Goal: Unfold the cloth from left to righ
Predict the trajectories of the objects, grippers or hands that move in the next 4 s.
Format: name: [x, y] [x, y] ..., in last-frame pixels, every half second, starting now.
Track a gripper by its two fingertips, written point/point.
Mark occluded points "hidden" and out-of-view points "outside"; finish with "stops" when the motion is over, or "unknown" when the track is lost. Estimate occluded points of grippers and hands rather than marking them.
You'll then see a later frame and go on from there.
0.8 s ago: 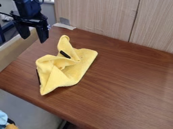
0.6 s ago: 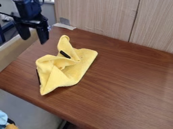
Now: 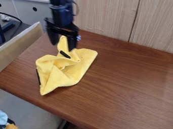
yellow cloth: [64, 67] [64, 67] [64, 67] [63, 67] [61, 67] [58, 67] [55, 67] [54, 68] [53, 69]
black robot gripper: [55, 44]/[71, 50] [70, 52]/[83, 60] [73, 59]/[80, 63] [73, 64]/[75, 65] [61, 58]/[63, 59] [42, 55]/[45, 56] [22, 61]/[25, 62] [12, 70]/[17, 71] [7, 75]/[13, 75]

